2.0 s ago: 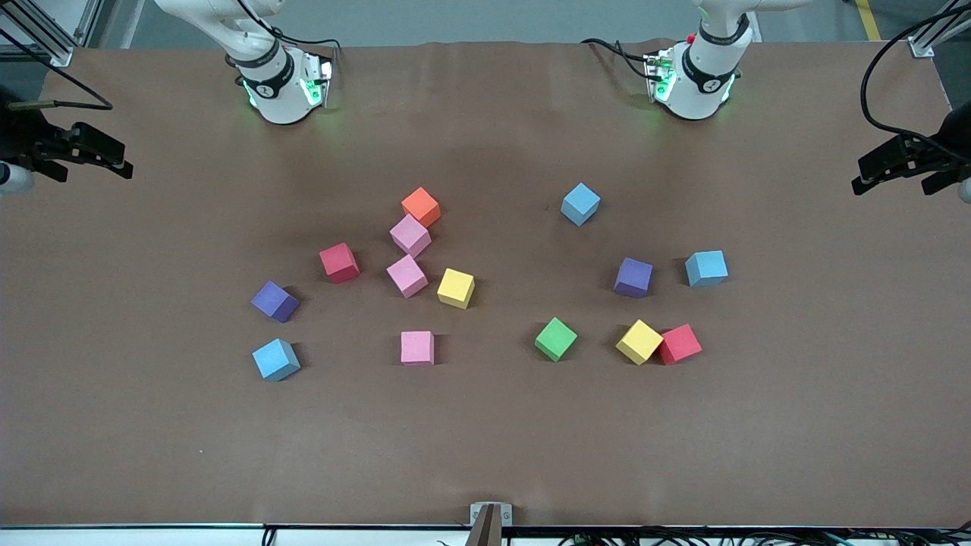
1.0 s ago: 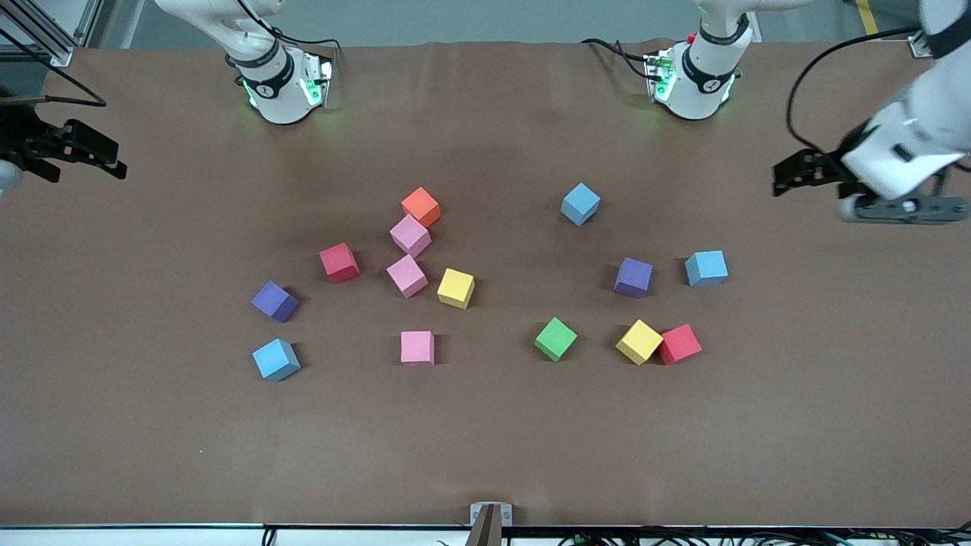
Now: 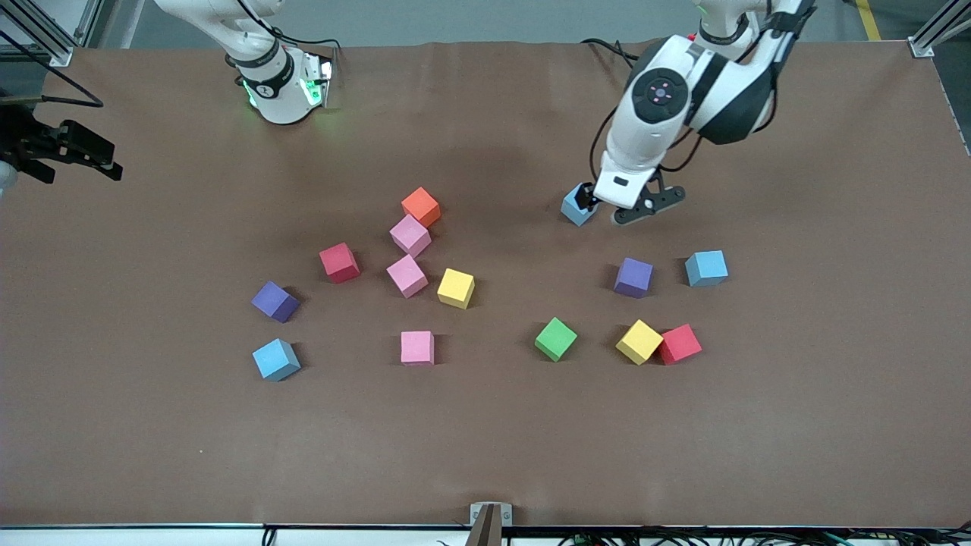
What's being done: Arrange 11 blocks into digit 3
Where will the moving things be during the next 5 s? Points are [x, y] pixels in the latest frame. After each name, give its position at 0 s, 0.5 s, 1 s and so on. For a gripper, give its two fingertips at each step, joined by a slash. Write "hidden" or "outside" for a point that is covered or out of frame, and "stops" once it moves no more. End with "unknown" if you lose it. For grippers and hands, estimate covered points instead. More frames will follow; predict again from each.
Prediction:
light blue block: [580, 203] [580, 203] [580, 203] [580, 203] [580, 203] [580, 206] [559, 205] [522, 192] [495, 182] [485, 179] [481, 180]
robot's left gripper: [591, 205]/[631, 188] [576, 204]/[605, 180] [575, 202]/[602, 178] [570, 201]/[596, 177] [570, 200]/[592, 179] [572, 203]/[588, 189] [556, 201]/[574, 191] [503, 175]/[524, 171] [487, 171]/[507, 170] [475, 168]/[496, 167] [468, 174]/[500, 171]
robot's right gripper: [57, 178]/[119, 175] [57, 180]/[119, 177] [72, 221]/[129, 222] [90, 232]/[145, 237] [86, 230]/[140, 238] [127, 223]/[179, 240] [176, 218]/[224, 243] [210, 220]/[253, 252] [247, 226]/[288, 259] [266, 225]/[306, 256] [289, 223]/[328, 252]

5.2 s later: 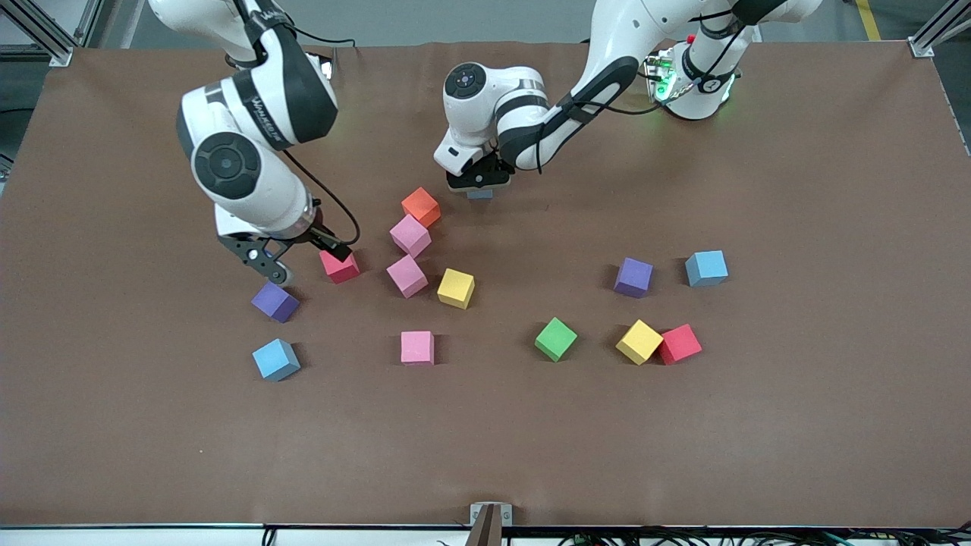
green block: [555, 338] [555, 338] [555, 338] [555, 338] [555, 338] [554, 340] [557, 337] [552, 303] [543, 261] [530, 219] [520, 198]
robot's left gripper: [467, 180]/[503, 176] [490, 228]/[528, 216] [547, 310]/[575, 280] [557, 357]/[577, 322] [551, 352]/[571, 318] [551, 349]/[571, 315] [557, 346]/[571, 323] [557, 333]/[566, 310] [553, 265]/[555, 241] [536, 222]/[534, 200] [523, 193]/[523, 171]
robot's right gripper: [302, 223]/[340, 251] [340, 221]/[374, 248] [378, 211]/[408, 236] [395, 201]/[424, 223] [410, 196]/[438, 217] [403, 191]/[431, 212] [399, 189]/[427, 211] [402, 193]/[431, 214] [403, 197]/[431, 217] [407, 200]/[425, 214] [408, 194]/[418, 213]

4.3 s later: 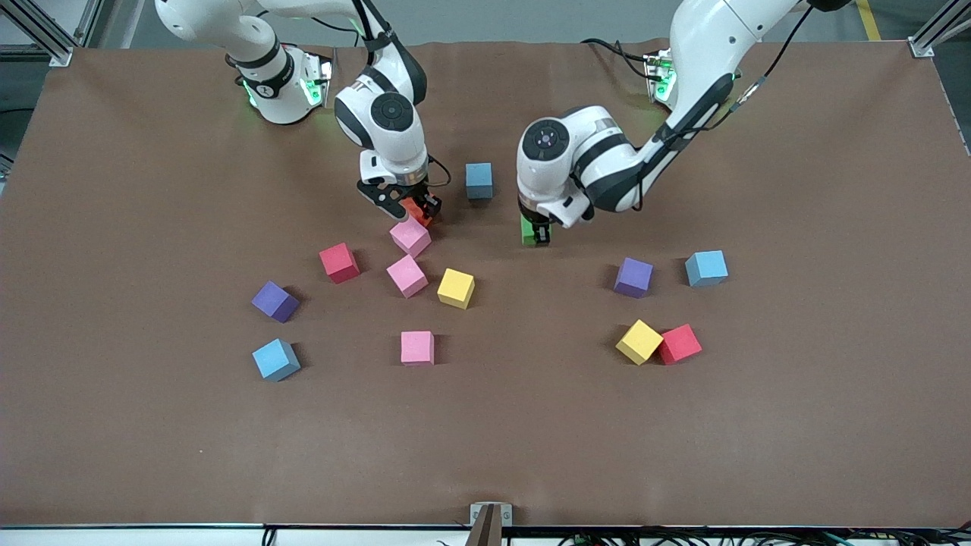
green block: [534, 228] [524, 206] [514, 185] [508, 182] stops
orange block: [414, 211] [420, 205] [425, 199] [438, 189] [446, 187] [449, 182] stops
robot's left gripper: [544, 236]/[541, 213] [527, 202]/[527, 180] [518, 187]/[519, 165] [514, 188]/[514, 167] [511, 188]/[511, 167] [510, 191]/[511, 163] [509, 190]/[511, 156] [511, 182]/[514, 148] [545, 220]/[544, 182] [577, 261]/[590, 222] [620, 283]/[636, 245]
robot's right gripper: [408, 202]/[427, 215] [406, 196]/[420, 213] [415, 191]/[418, 212] [433, 177]/[432, 198] [441, 175]/[440, 196] [444, 170]/[444, 191] [448, 172]/[447, 192] [451, 171]/[450, 192] [452, 169]/[452, 190] [452, 169]/[452, 190] [445, 162]/[448, 195]

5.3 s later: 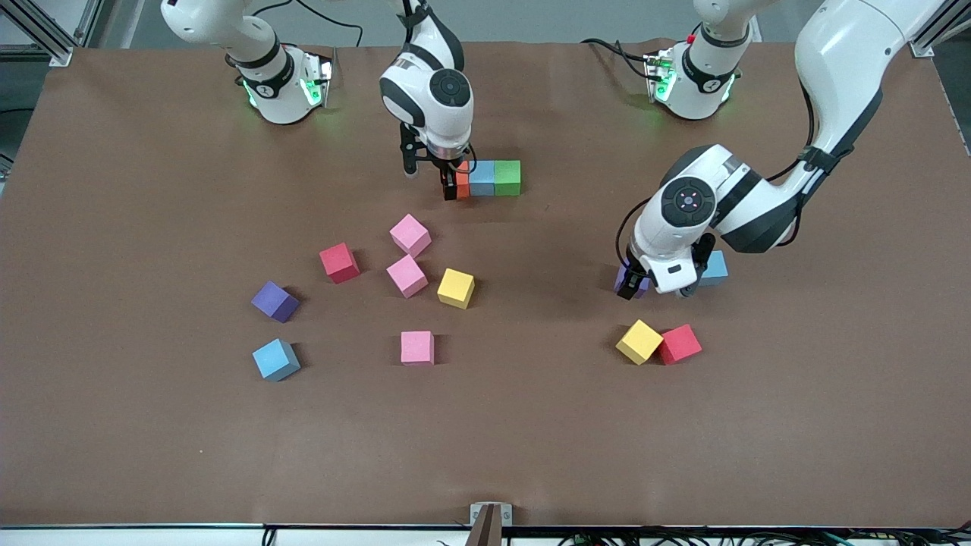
purple block: [633, 278] [633, 278] [633, 278] [633, 278] [627, 281] [621, 284] [616, 287] [612, 288] stops
pink block: [410, 235] [410, 235] [410, 235] [410, 235] [410, 236] [411, 237] [417, 234] [436, 222] [454, 211] stops
robot's left gripper: [629, 284]/[645, 247] [636, 284]/[649, 248] [643, 291]/[650, 255] [638, 292]/[645, 256] [639, 288]/[644, 266] [635, 295]/[639, 272] [622, 295]/[626, 272] stops
robot's right gripper: [443, 162]/[448, 195] [433, 156]/[440, 191] [389, 192]/[414, 220] [375, 219]/[407, 241] [383, 226]/[414, 246] [397, 226]/[423, 242] [401, 231]/[421, 238] [432, 217]/[453, 216] [443, 207]/[463, 205] stops

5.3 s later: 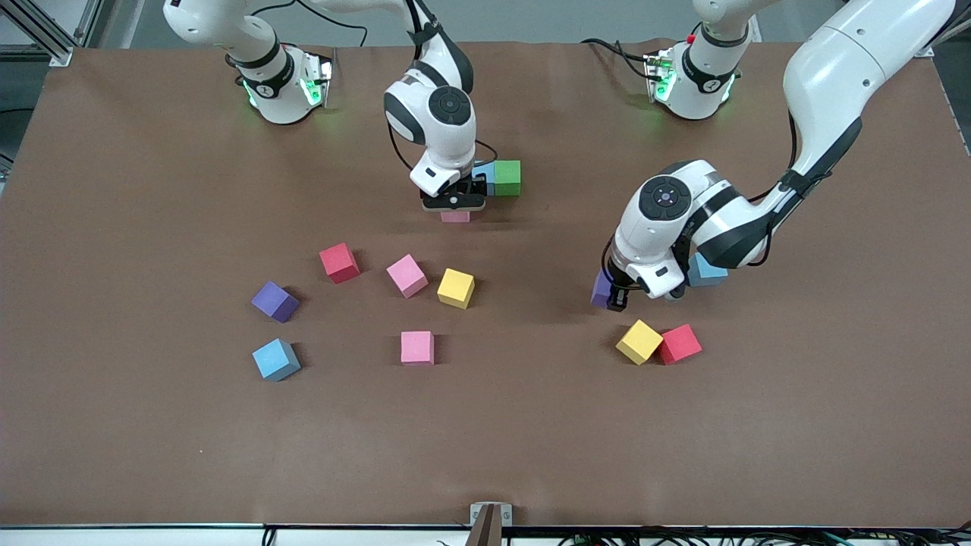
pink block: [407, 275] [407, 275] [407, 275] [407, 275] [408, 273] [410, 267] [410, 266] [410, 268] [409, 268] [422, 255] [445, 240]
robot's right gripper: [437, 202]/[471, 201] [433, 209]/[473, 210] [385, 261]/[427, 270] [383, 281]/[413, 304] [389, 265]/[416, 291] [393, 250]/[419, 277] [391, 251]/[425, 270] [387, 258]/[427, 261] [386, 262]/[424, 264] [400, 259]/[423, 259] [435, 238]/[458, 237]

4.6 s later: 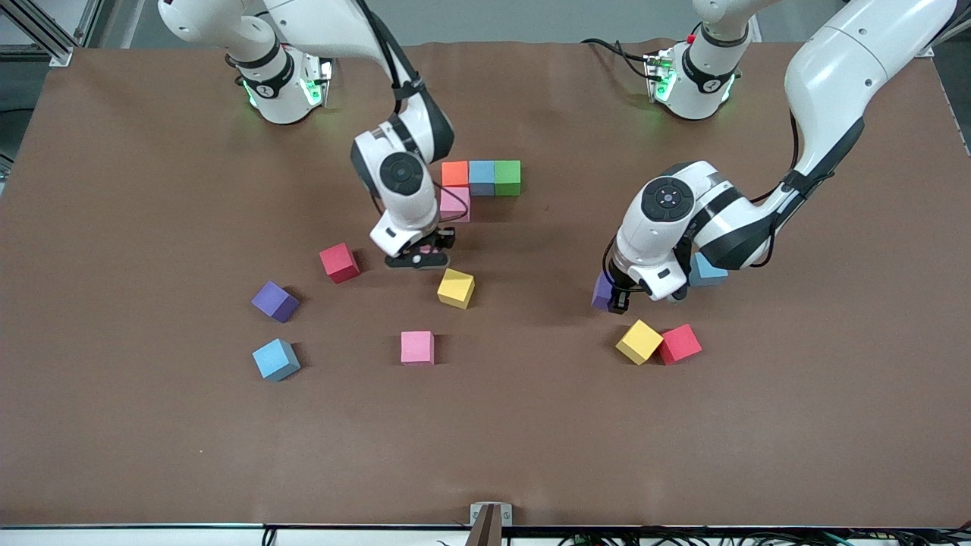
purple block: [610, 291] [610, 291] [610, 291] [610, 291] [610, 291] [610, 291] [610, 291] [583, 279] [549, 256] stops
pink block: [429, 250] [451, 236] [453, 233] stops
robot's left gripper: [617, 301]/[620, 278] [617, 301]/[620, 278] [617, 301]/[620, 278] [617, 301]/[620, 278] [617, 301]/[620, 278] [617, 301]/[620, 278] [617, 301]/[620, 278] [594, 290]/[595, 266] [556, 264]/[555, 241] stops
robot's right gripper: [413, 252]/[436, 251] [437, 236]/[460, 235] [439, 234]/[462, 232] [443, 229]/[465, 228] [443, 228]/[465, 227] [442, 227]/[464, 227] [436, 226]/[474, 225] [431, 249]/[473, 251] [428, 275]/[467, 283] [435, 281]/[473, 293] [443, 284]/[468, 292]

